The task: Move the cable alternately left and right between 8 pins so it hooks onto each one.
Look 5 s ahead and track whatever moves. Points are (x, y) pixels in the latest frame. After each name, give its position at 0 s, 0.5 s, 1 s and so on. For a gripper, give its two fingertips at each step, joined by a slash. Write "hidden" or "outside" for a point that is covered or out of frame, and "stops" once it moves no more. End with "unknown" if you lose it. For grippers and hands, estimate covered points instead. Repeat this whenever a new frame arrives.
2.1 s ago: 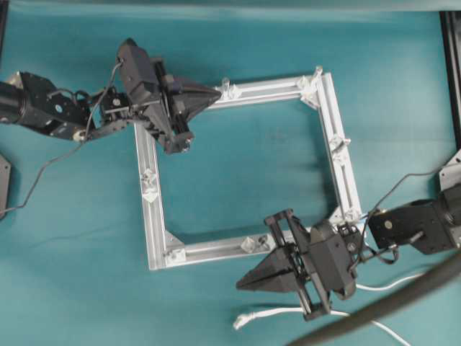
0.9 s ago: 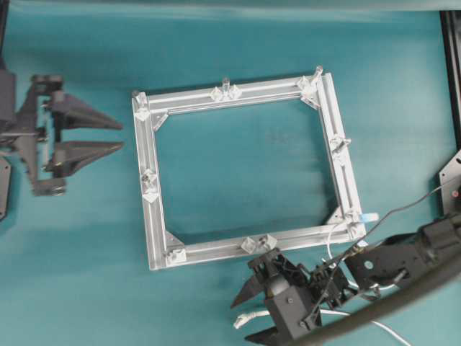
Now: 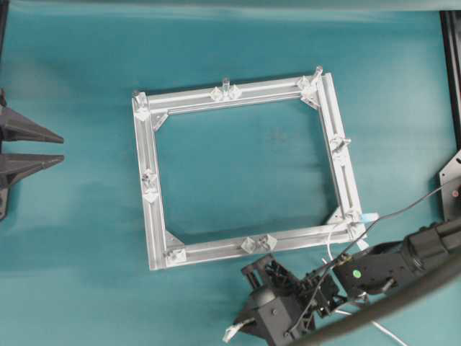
white cable: (362, 304) (362, 303) (363, 298) (365, 289) (358, 284) (350, 283) (340, 284) (327, 284) (315, 283) (305, 275) (298, 270)
robot's left gripper: (60, 133)/(60, 166) (61, 135)/(60, 168) (61, 135)/(60, 168) (61, 138)/(61, 170) (61, 138)/(61, 170) (61, 138)/(61, 170) (61, 139)/(61, 171) (62, 149)/(59, 182) (63, 156)/(59, 188) stops
robot's right gripper: (244, 334)/(240, 327) (247, 330)/(243, 321) (259, 305)/(258, 296) (272, 233)/(274, 224) (245, 209)/(250, 203) (196, 219)/(200, 212) (200, 278)/(203, 270) (155, 296)/(159, 288) (122, 287)/(128, 280) (138, 230)/(146, 226) (176, 205)/(184, 201)

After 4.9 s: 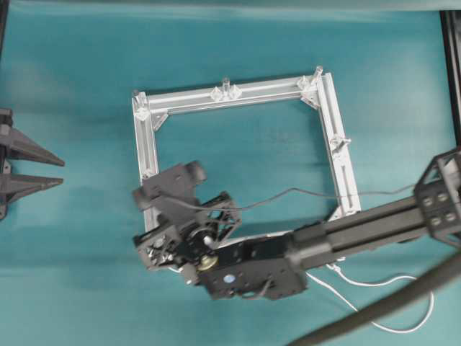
white cable: (301, 271) (286, 263) (271, 256) (257, 248) (244, 239) (234, 230) (226, 221) (224, 219) (224, 219) (224, 217) (223, 215)
robot's right gripper: (169, 212)/(177, 208) (165, 169)/(172, 165) (144, 142)/(150, 137) (120, 137)/(125, 131) (103, 113)/(109, 108) (110, 85)/(116, 81) (123, 54)/(131, 51) (134, 72)/(141, 68) (159, 87)/(166, 84) (156, 113)/(163, 109) (151, 130)/(157, 126)

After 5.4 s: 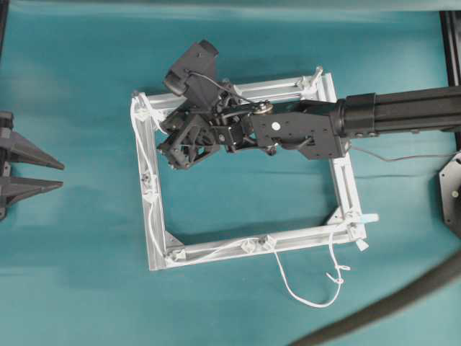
white cable: (222, 213) (220, 202) (220, 189) (219, 185) (219, 182) (219, 178) (219, 175) (220, 170) stops
robot's left gripper: (63, 160)/(58, 192) (61, 159)/(57, 191) (48, 155)/(43, 188) stops
robot's right gripper: (162, 129)/(167, 124) (220, 124)/(225, 118) (256, 105)/(261, 99) (267, 89)/(271, 83) (279, 81)/(282, 75) (286, 69)/(290, 63) (299, 57)/(303, 51) (319, 51)/(324, 45) (330, 69)/(335, 64) (331, 83)/(335, 78) (333, 92)/(335, 85)

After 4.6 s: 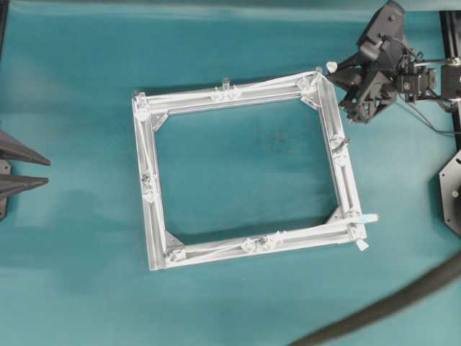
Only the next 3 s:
robot's right gripper: (331, 86)/(335, 80) (333, 92)/(334, 85) (330, 103)/(329, 96) (337, 131)/(330, 95) (340, 106)/(339, 68) (365, 89)/(376, 49) (396, 91)/(416, 54)

